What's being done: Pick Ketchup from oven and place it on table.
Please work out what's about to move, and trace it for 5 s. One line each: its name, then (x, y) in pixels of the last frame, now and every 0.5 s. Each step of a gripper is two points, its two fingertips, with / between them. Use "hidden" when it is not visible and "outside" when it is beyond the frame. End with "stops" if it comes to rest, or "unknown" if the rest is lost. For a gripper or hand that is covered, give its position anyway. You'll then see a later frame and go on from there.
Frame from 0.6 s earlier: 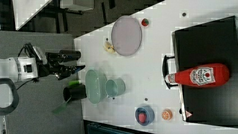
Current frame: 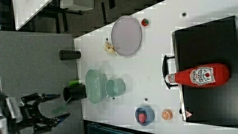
red plush ketchup bottle: (200, 76) (200, 76) (200, 76) (200, 76) (201, 75) (202, 75) (201, 72) (180, 68) (144, 69) (126, 72) (111, 75)
black two-finger gripper: (60, 96)/(70, 114) (103, 85)/(112, 107) (146, 74)/(153, 100) (175, 68)/(180, 95) (187, 68)/(189, 90) (199, 67)/(197, 86) (201, 63)/(198, 81) (178, 58)/(178, 77) (142, 61)/(145, 78) (123, 67)/(128, 79) (107, 72)/(114, 81)

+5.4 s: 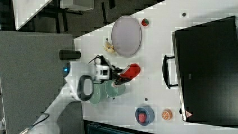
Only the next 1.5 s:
red plush ketchup bottle: (128, 74) (139, 75) (142, 75) (144, 74)
black two-finger gripper: (126, 70)/(132, 79) (126, 69)/(132, 80) (107, 65)/(115, 77) (93, 61)/(102, 75)

